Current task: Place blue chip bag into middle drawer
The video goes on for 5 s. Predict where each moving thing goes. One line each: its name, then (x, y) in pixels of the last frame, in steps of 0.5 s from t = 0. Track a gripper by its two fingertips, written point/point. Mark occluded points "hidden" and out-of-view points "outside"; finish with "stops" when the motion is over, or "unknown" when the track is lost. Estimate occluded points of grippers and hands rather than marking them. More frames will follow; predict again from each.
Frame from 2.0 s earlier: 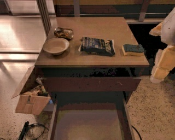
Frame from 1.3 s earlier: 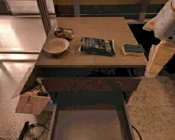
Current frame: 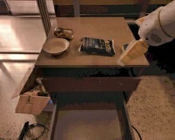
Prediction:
robot gripper: (121, 63)/(136, 22) (117, 62)/(131, 21) (108, 58)/(122, 22) (101, 55)/(116, 24) (99, 54)/(113, 27) (95, 55)/(108, 30) (90, 56)/(101, 33) (89, 55)/(100, 34) (90, 51)/(96, 39) (92, 47)/(94, 43) (92, 46)/(94, 43)

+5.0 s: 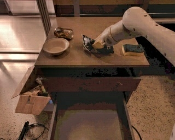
blue chip bag: (97, 46) (96, 45) (96, 41) (98, 37) (99, 34) (106, 41) (109, 46) (108, 62) (105, 81) (103, 86) (102, 88)
robot gripper: (92, 46)/(94, 43) (91, 43)/(92, 41) (92, 38)/(93, 36) (93, 34)/(95, 31) (95, 31)/(96, 28) (102, 37)/(103, 34) (104, 43)/(105, 40) (104, 61)/(105, 57) (104, 81)/(105, 78) (102, 86)/(103, 83) (100, 88)/(101, 85)

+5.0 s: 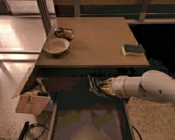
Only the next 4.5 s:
blue chip bag: (102, 88) (102, 91) (101, 99) (100, 105) (99, 109) (99, 113) (98, 116) (98, 116) (98, 116) (95, 120)
robot gripper: (100, 88)/(101, 85) (99, 91)/(100, 88) (98, 98)/(99, 96) (97, 105)/(97, 102) (96, 108)/(96, 106) (96, 112)/(96, 110) (95, 115)/(96, 113) (95, 115)/(96, 113) (95, 115)/(96, 113) (92, 124)/(103, 106)

